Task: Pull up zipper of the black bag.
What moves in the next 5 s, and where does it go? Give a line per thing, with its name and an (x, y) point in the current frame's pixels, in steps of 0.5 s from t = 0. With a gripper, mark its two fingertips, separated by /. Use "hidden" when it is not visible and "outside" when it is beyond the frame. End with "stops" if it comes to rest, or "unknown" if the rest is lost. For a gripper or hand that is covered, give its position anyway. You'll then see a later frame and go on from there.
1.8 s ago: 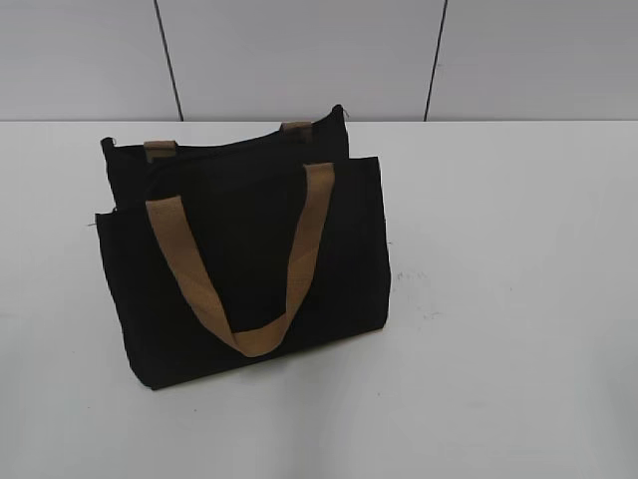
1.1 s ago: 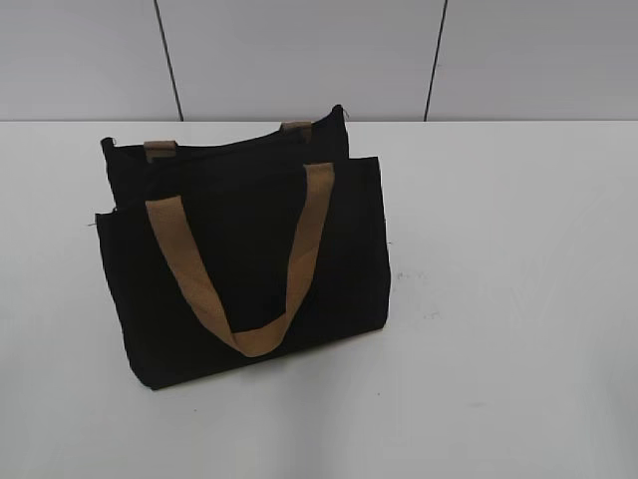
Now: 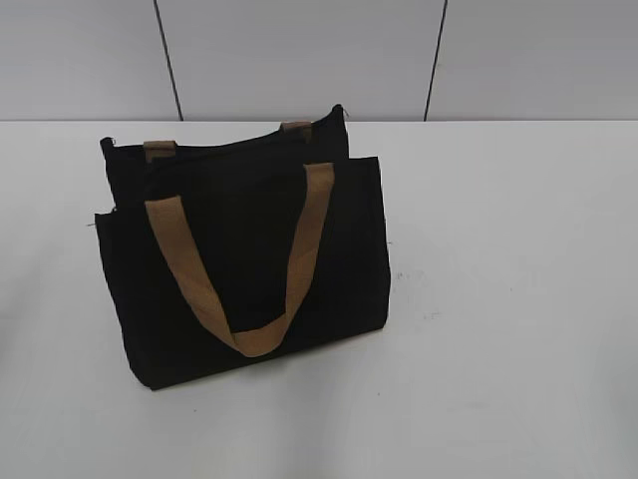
metal zipper pull with ring: hidden hidden hidden hidden hidden hidden hidden hidden hidden (63, 154) (108, 181)
robot's left gripper: outside outside (54, 241)/(84, 256) (91, 292)/(114, 311) (124, 293)/(143, 315) (134, 290)/(153, 312) (137, 268)/(153, 285) (144, 275)/(145, 276) (129, 240)/(129, 241) (84, 171)/(85, 171) (79, 153)/(80, 154)

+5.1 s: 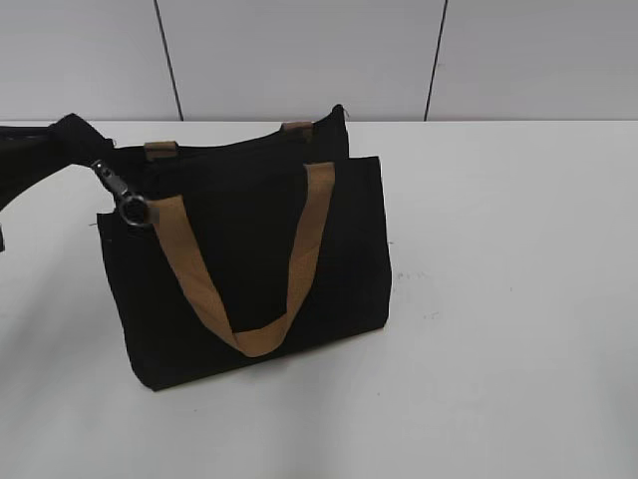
metal zipper pull with ring: (123, 195) (117, 181) (112, 160) (111, 152) (111, 152) (111, 152) (110, 151) (109, 150) (108, 150) stops
robot's left gripper: (72, 145)/(73, 146) (70, 132)/(71, 133) (52, 82)/(52, 83) stops
robot's right gripper: outside outside outside outside outside (313, 109)/(350, 74) (144, 166)/(181, 130) (72, 212)/(111, 169) (83, 193)/(123, 153) (90, 197)/(121, 168) (100, 196)/(121, 178)

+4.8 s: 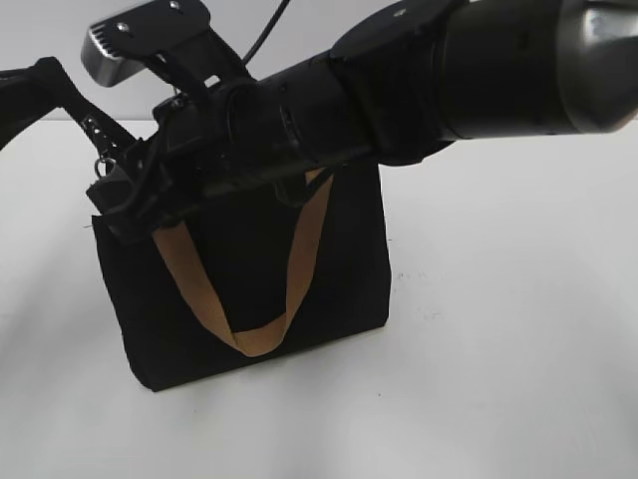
black tote bag with brown handles: (242, 249) (243, 249) (243, 249) (244, 249) (248, 246) (254, 242) (249, 242) (247, 244) (245, 246) stops
metal zipper pull with ring: (103, 150) (108, 145) (107, 135) (141, 137) (185, 140) (218, 148) (272, 135) (286, 140) (300, 145) (313, 150) (313, 150)
robot's left gripper: (52, 85)/(53, 86) (52, 85)/(52, 86) (51, 85)/(52, 86) (44, 80)/(45, 81) (40, 76)/(40, 77) (34, 72)/(35, 72) (27, 73)/(28, 73) (27, 73)/(28, 74) (28, 75)/(29, 75) (32, 106)/(38, 110) outside/(39, 146)
robot's right gripper: (97, 196)/(120, 175) (112, 185)/(125, 175) (111, 164)/(111, 164) (147, 187)/(147, 187) (216, 161)/(216, 161) (247, 172)/(247, 172) (297, 147)/(297, 147) (364, 143)/(364, 143) (365, 145)/(367, 145) (320, 154)/(367, 141) (351, 146)/(395, 122)

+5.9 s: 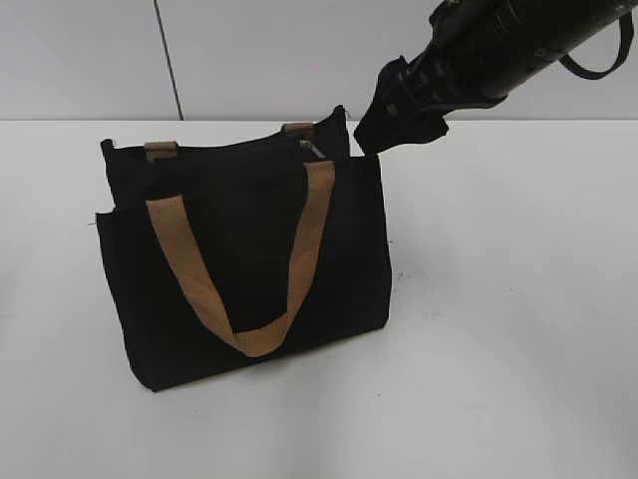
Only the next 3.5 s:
robot's right gripper: (363, 143)/(407, 116) (374, 152)/(420, 128) (542, 189)/(602, 185) outside outside outside outside outside

